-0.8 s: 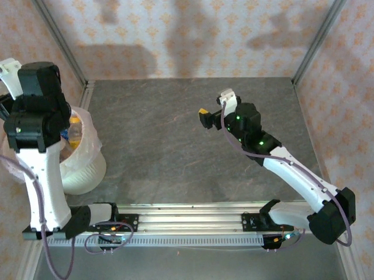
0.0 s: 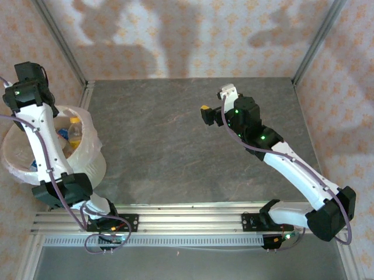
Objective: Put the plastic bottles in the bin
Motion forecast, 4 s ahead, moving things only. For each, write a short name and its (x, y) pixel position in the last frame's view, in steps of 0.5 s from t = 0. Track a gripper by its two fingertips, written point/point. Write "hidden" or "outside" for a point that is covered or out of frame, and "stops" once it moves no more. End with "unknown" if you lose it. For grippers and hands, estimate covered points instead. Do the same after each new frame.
left gripper: (18, 102)/(54, 108) (22, 98)/(57, 101) (26, 93)/(60, 93) (124, 89)/(152, 85) (139, 117)/(162, 115) (119, 127)/(147, 126) (103, 132)/(134, 129) (105, 134)/(132, 128) (103, 135)/(131, 128)
right gripper: (203, 107)/(222, 93) (202, 110)/(219, 95) (200, 113)/(215, 97) (223, 109)/(259, 106) (272, 125)/(304, 139) (261, 130)/(284, 131) (257, 131)/(276, 127) (252, 132)/(269, 127) (251, 127)/(268, 123)

